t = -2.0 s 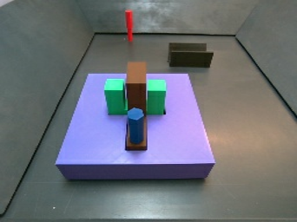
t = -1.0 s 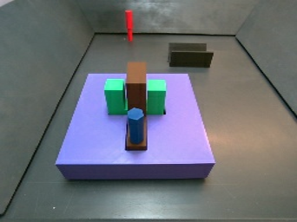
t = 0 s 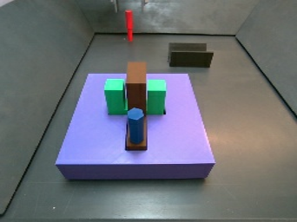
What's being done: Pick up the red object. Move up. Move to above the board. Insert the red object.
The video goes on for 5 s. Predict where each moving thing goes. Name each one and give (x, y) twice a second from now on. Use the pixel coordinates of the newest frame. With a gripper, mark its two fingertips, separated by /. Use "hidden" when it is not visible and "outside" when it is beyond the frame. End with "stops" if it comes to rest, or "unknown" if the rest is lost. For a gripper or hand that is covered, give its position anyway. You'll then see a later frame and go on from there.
red peg: (129, 25) (129, 25) (128, 25) (127, 24) (128, 23) (126, 21) (125, 8) hidden hidden hidden hidden
gripper: (142, 11)/(118, 11) (140, 18)/(117, 17) (135, 21)/(120, 20) (132, 21)/(121, 21) (133, 19)/(122, 19) (131, 17)/(120, 18) (130, 2)/(119, 2) outside outside outside outside

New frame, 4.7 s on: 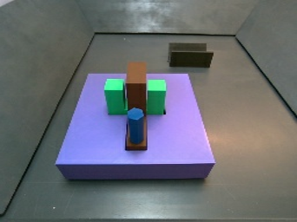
red peg: hidden hidden hidden (151, 3) (148, 31) (144, 42) (139, 51) (137, 57) (138, 61) (139, 70) (139, 71)
gripper: outside outside outside outside (158, 24)/(138, 24) (155, 47)/(136, 46) (150, 49)/(131, 48) (147, 49)/(127, 48) (146, 55)/(127, 54) (149, 63)/(130, 63) (148, 65)/(130, 64)

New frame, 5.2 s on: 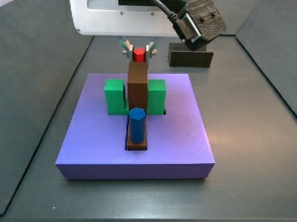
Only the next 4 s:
red peg: (139, 72) (139, 72) (139, 71) (139, 71) (139, 72) (138, 71) (138, 70) (137, 77) (138, 78)
gripper: (149, 66)/(130, 66) (149, 66)/(130, 66) (149, 64)/(130, 64) (148, 66)/(130, 66) (149, 65)/(130, 65) (149, 64)/(131, 63) (148, 65)/(130, 64) (147, 73)/(129, 72) (148, 73)/(130, 72)

